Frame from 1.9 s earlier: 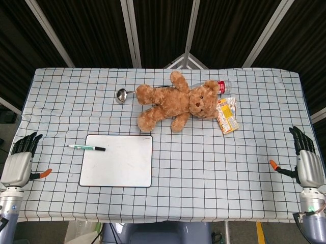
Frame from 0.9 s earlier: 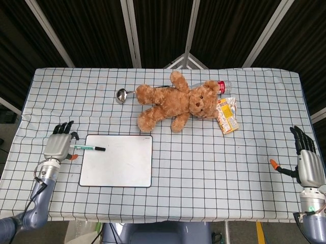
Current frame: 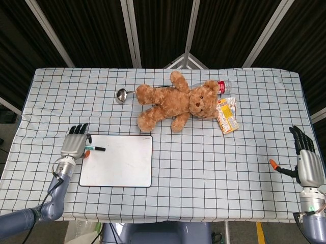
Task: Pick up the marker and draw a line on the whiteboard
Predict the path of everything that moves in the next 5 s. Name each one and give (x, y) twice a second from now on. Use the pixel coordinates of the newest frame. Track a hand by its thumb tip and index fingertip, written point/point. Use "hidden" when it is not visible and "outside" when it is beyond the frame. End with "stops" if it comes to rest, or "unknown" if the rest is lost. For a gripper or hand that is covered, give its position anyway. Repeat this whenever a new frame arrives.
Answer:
green and white marker with black cap: (87, 147) (87, 147) (87, 148) (97, 136) (123, 147) (133, 155) (133, 156) (132, 155) (132, 155) (131, 152) (133, 154)
left hand: (89, 151)/(91, 143) (91, 151)/(93, 144) (92, 151)/(93, 147) (104, 139)/(104, 134) (126, 149)/(125, 144) (135, 157)/(134, 152) (135, 157)/(135, 152) (134, 157)/(133, 151) (134, 156)/(133, 151) (134, 154)/(132, 149) (136, 156)/(135, 151)

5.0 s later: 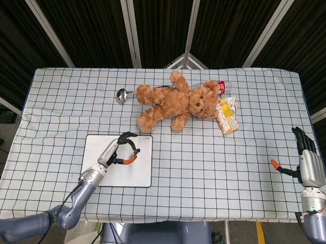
green and white marker with black cap: (133, 154) (126, 151) (115, 140) (117, 141) (123, 146) (125, 147) (123, 148) (120, 149) (114, 151) (107, 141) (89, 142)
left hand: (136, 156)/(135, 151) (130, 152)/(129, 147) (118, 141)/(117, 137) (120, 142)/(118, 138) (126, 148)/(125, 143) (128, 149)/(127, 144) (127, 149)/(126, 145) (124, 150)/(123, 146) (117, 152)/(116, 147) (111, 143)/(109, 138) (94, 145)/(93, 139)

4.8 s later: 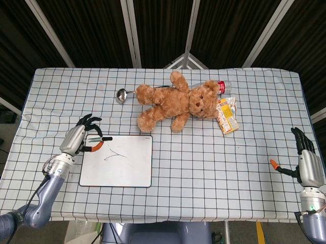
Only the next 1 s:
green and white marker with black cap: (98, 140) (76, 146) (84, 137)
left hand: (102, 142)/(101, 137) (83, 149)/(81, 143) (81, 154)/(80, 140)

